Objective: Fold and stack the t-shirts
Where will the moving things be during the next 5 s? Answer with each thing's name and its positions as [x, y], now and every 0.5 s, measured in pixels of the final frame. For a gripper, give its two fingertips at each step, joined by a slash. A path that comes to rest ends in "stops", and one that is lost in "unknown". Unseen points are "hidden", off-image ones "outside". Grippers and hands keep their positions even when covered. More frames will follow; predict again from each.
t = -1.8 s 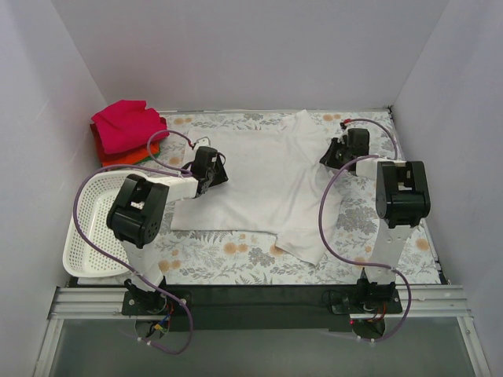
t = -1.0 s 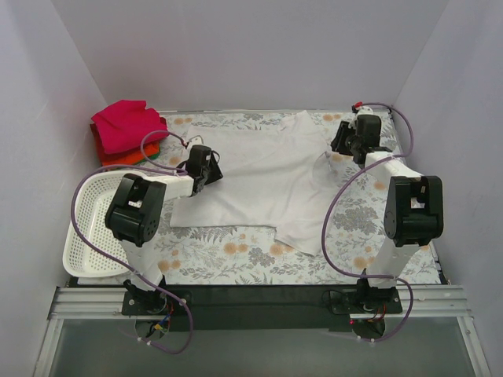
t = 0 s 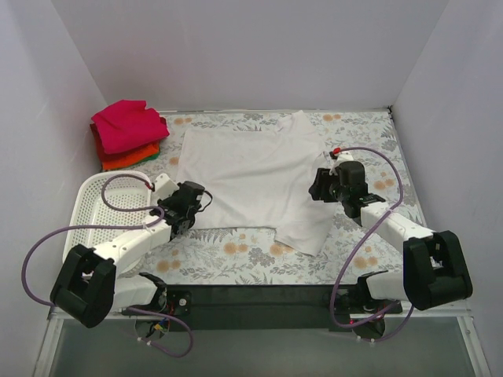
robot's left gripper: [181, 208]/[190, 201] [170, 235]/[179, 226] [167, 238]/[175, 228] [166, 231]/[171, 222] [170, 228]/[174, 222] [171, 226]/[173, 223] [172, 214]/[174, 211] [175, 210]/[177, 208] stops
robot's right gripper: [309, 189]/[322, 189] [306, 186]/[318, 185] [304, 186]/[316, 185] [304, 186]/[315, 185] [304, 187]/[315, 186] [304, 193]/[316, 192] [315, 229]/[328, 229] [311, 248]/[325, 249] [312, 251]/[322, 252] [321, 254]/[323, 254] [325, 259]/[327, 259]

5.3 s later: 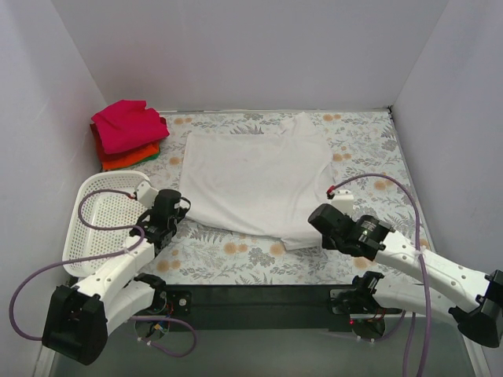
white t-shirt: [262, 185] [262, 176] [260, 171] [259, 169] [259, 168] [259, 167] [259, 167] [259, 168] [259, 169] [258, 171] [258, 183]
robot's left gripper: [176, 207]/[178, 205] [182, 191]/[184, 189] [180, 180]/[182, 178] [182, 171]/[184, 169] [182, 173]/[184, 171] [175, 157]/[184, 150] [228, 168]/[238, 164] [227, 189]/[237, 186] [220, 189]/[230, 185] [216, 192]/[226, 188] [221, 206]/[231, 202]
robot's right gripper: [327, 238]/[330, 238] [330, 198]/[333, 198] [320, 171]/[322, 171] [321, 164]/[323, 164] [318, 164]/[321, 164] [315, 151]/[330, 150] [291, 183]/[304, 180] [284, 173]/[297, 171] [300, 185]/[315, 182] [304, 200]/[319, 198] [310, 212]/[325, 212]

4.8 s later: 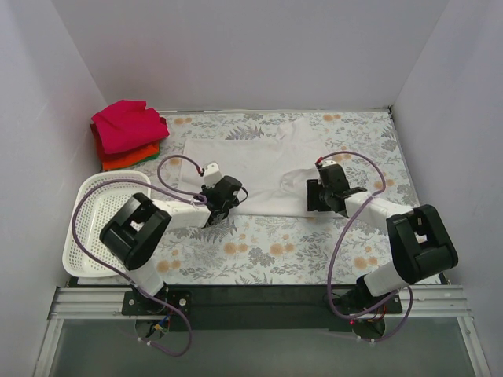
white t-shirt: [257, 174] [259, 195] [259, 195] [273, 188] stops
robot's left gripper: [221, 201]/[232, 197] [217, 223]/[228, 219] [219, 218]/[232, 215] [229, 211]/[241, 207] [231, 200]/[244, 198] [197, 146]/[207, 141] [191, 151]/[201, 148] [194, 151]/[198, 149] stops
robot's right gripper: [308, 205]/[323, 204] [315, 218]/[331, 217] [308, 205]/[323, 204] [322, 201]/[338, 202] [327, 203]/[342, 204] [324, 201]/[339, 202] [323, 202]/[337, 202] [323, 202]/[337, 202] [320, 154]/[335, 155] [314, 130]/[327, 131] [312, 127]/[323, 127]

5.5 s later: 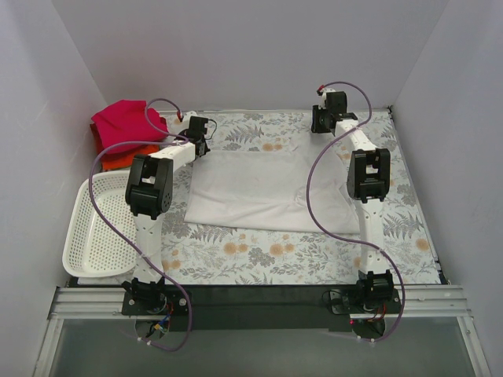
white t-shirt: [273, 188] [273, 188] [273, 188] [273, 190] [272, 197] [272, 202] stops
robot's left gripper: [196, 152]/[198, 151] [195, 152]/[198, 151] [192, 150]/[195, 149] [189, 150]/[192, 149] [185, 164]/[187, 162] [184, 175]/[187, 174] [178, 193]/[188, 189] [197, 188]/[208, 183] [210, 187]/[220, 184] [207, 194]/[217, 191] [206, 195]/[217, 191]
robot's right gripper: [312, 129]/[318, 129] [313, 130]/[315, 130] [317, 129]/[319, 129] [322, 142]/[324, 142] [331, 157]/[333, 157] [337, 179]/[339, 179] [336, 198]/[345, 197] [318, 207]/[328, 206] [301, 213]/[311, 210] [320, 195]/[331, 195] [334, 182]/[344, 184]

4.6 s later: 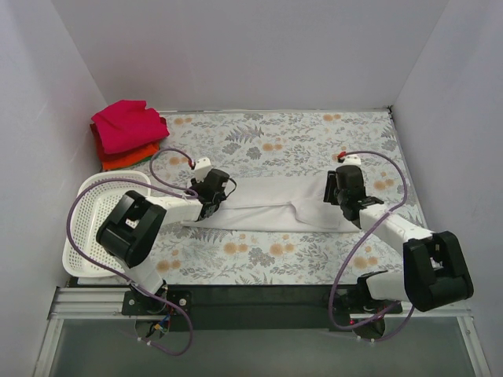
robot's left gripper: [206, 195]/[217, 191] [206, 195]/[217, 191] [206, 194]/[217, 191] [206, 194]/[216, 190] [206, 196]/[216, 191] [213, 214]/[223, 210] [213, 216]/[225, 212] [213, 227]/[225, 224] [238, 242]/[250, 241] [260, 257]/[272, 257] [260, 248]/[274, 248]
robot's right gripper: [327, 191]/[338, 192] [336, 178]/[345, 180] [340, 177]/[344, 178] [347, 181]/[349, 181] [344, 175]/[346, 176] [328, 159]/[337, 161] [324, 174]/[338, 176] [318, 189]/[331, 191] [303, 162]/[315, 163] [276, 147]/[288, 146] [284, 153]/[298, 150]

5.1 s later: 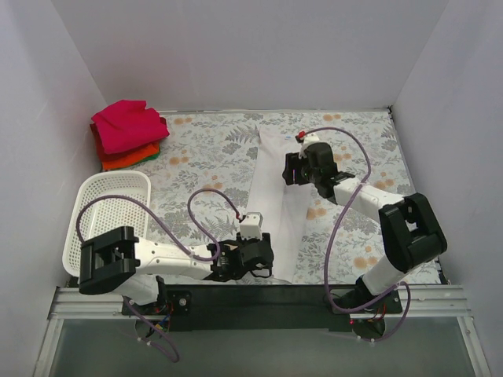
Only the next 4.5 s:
robot's left gripper: [259, 253]/[272, 254] [266, 260]/[279, 262] [270, 257]/[283, 258] [267, 250]/[280, 252] [248, 245]/[262, 246] [232, 263]/[245, 262] [236, 267]/[248, 265] [241, 268]/[252, 267] [247, 270]/[254, 269] [249, 270]/[251, 270]
robot's right gripper: [283, 174]/[297, 171] [280, 193]/[294, 190] [270, 180]/[283, 177] [277, 192]/[291, 189] [295, 221]/[310, 218] [296, 250]/[310, 248] [297, 261]/[311, 260] [296, 268]/[308, 267] [299, 268]/[306, 268] [301, 269]/[303, 269]

